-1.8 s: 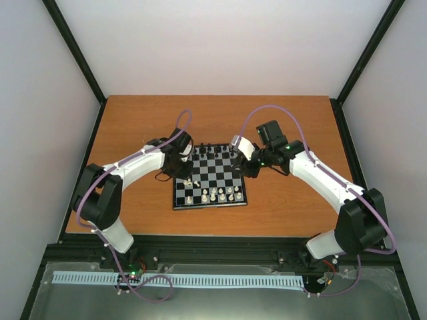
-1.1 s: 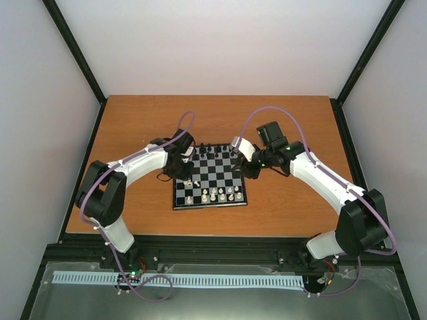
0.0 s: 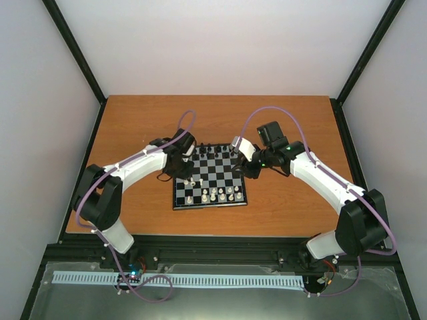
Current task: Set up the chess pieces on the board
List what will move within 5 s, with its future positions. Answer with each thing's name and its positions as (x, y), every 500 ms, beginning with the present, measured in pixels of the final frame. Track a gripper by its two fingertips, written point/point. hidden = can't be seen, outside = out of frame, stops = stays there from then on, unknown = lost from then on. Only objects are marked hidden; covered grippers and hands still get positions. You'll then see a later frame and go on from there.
white rook: (185, 182) (185, 182) (185, 182) hidden hidden (180, 200) stops
white pawn: (201, 181) (206, 183) (208, 187) (208, 188) (208, 187) (207, 184) (206, 183) (207, 184) stops
robot's left gripper: (182, 174)/(187, 175) (183, 178)/(188, 179) (184, 180)/(188, 181) (184, 178)/(187, 179) (179, 194)/(182, 194) (178, 199)/(181, 200) (179, 199)/(183, 200) (176, 186)/(187, 189) (169, 158)/(182, 160) (162, 158)/(174, 159) (162, 158)/(175, 158)
robot's right gripper: (233, 170)/(236, 162) (232, 171)/(236, 163) (232, 171)/(236, 163) (232, 171)/(236, 163) (233, 170)/(237, 162) (233, 170)/(237, 161) (234, 169)/(238, 161) (231, 169)/(234, 160) (216, 174)/(216, 165) (210, 182)/(209, 174) (210, 188)/(209, 179)

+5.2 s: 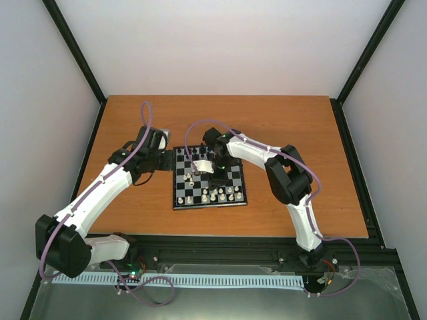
white pawn: (207, 187) (205, 184) (203, 182) (202, 181) (203, 182) (204, 182) (206, 183) (207, 184) (207, 176) (206, 160) (205, 157)
robot's left gripper: (162, 158)/(174, 159) (162, 158)/(175, 159) (162, 159)/(175, 159) (163, 159)/(175, 159) (163, 159)/(175, 160) (163, 159)/(175, 160) (163, 159)/(176, 160) (164, 160)/(176, 160) (166, 159)/(178, 159) (186, 156)/(194, 153) (198, 156)/(203, 153)
robot's right gripper: (210, 190)/(209, 182) (210, 187)/(209, 181) (209, 187)/(208, 179) (206, 186)/(204, 177) (202, 186)/(200, 177) (206, 188)/(203, 180) (207, 188)/(205, 181) (210, 188)/(208, 183) (211, 183)/(210, 180) (209, 162)/(210, 159) (207, 159)/(208, 156)

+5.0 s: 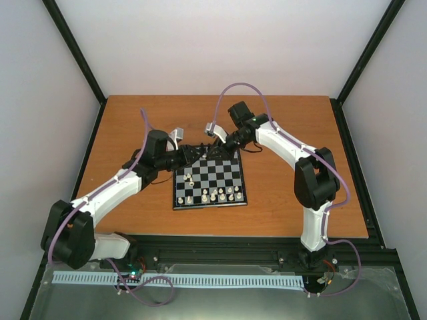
white pawn: (205, 157) (205, 157) (205, 157) (202, 159) (195, 171) hidden hidden hidden hidden (196, 191) (196, 191)
robot's left gripper: (199, 156)/(204, 153) (203, 155)/(206, 153) (204, 153)/(206, 152) (202, 154)/(204, 154) (192, 171)/(195, 171) (195, 187)/(198, 188) (195, 188)/(198, 189) (195, 188)/(199, 188) (192, 178)/(199, 180) (183, 175)/(191, 176) (181, 175)/(187, 175)
robot's right gripper: (207, 159)/(208, 156) (206, 158)/(207, 156) (206, 158)/(207, 155) (207, 157)/(209, 153) (223, 150)/(226, 143) (224, 154)/(227, 148) (224, 155)/(227, 149) (224, 156)/(227, 150) stops

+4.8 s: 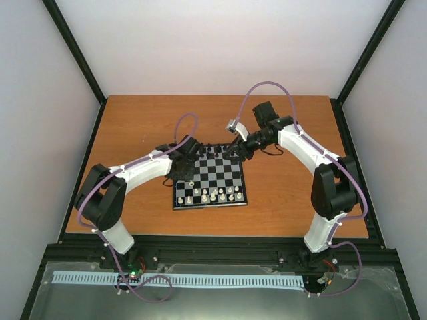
white bishop: (191, 182) (193, 182) (193, 182) (195, 181) (197, 180) (199, 178) (200, 175) stops
robot's left gripper: (180, 174)/(186, 175) (183, 175)/(186, 176) (178, 178)/(180, 178) (178, 185)/(181, 185) (179, 182)/(182, 183) (180, 183)/(182, 183) (178, 188)/(181, 188) (178, 189)/(182, 189) (175, 192)/(182, 192) (163, 162)/(177, 163) (156, 166)/(171, 167)
robot's right gripper: (224, 158)/(226, 152) (224, 158)/(226, 153) (224, 159)/(226, 154) (224, 160)/(226, 154) (224, 160)/(227, 154) (224, 161)/(227, 156) (224, 162)/(227, 156) (224, 162)/(227, 157) (224, 164)/(226, 159) (209, 174)/(212, 166) (204, 173)/(205, 163)

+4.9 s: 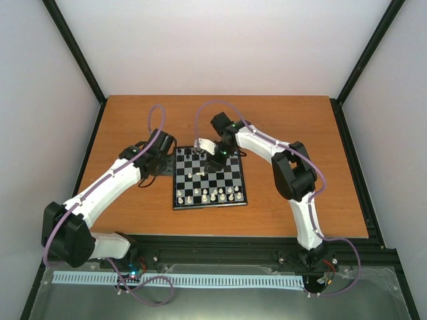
white bishop: (200, 174) (199, 173) (199, 173) (202, 166) (204, 159) (204, 154) (202, 154) (202, 155) (204, 163) hidden hidden
robot's left gripper: (156, 165)/(171, 166) (157, 167)/(172, 168) (158, 167)/(172, 168) (159, 167)/(173, 168) (178, 153)/(189, 149) (196, 149)/(203, 145) (199, 149)/(203, 146) (202, 148)/(203, 147) (204, 171)/(206, 171) (193, 186)/(196, 187) (195, 190)/(197, 192)
robot's right gripper: (205, 172)/(207, 163) (201, 179)/(201, 170) (202, 179)/(202, 172) (203, 178)/(203, 174) (206, 162)/(206, 158) (206, 160)/(207, 157) (203, 156)/(205, 153) (203, 158)/(205, 152) (225, 154)/(229, 145) (228, 158)/(232, 150) (227, 159)/(232, 150)

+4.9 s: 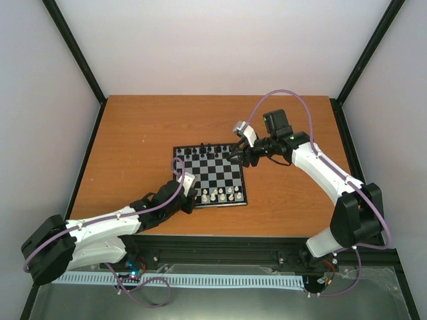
robot's left gripper: (195, 190)/(197, 191) (197, 192)/(200, 194) (198, 193)/(201, 194) (197, 193)/(202, 195) (189, 165)/(197, 166) (181, 171)/(190, 172) (186, 173)/(194, 174) (189, 174)/(192, 175) (185, 175)/(188, 175) (186, 190)/(188, 190) (187, 192)/(189, 192)

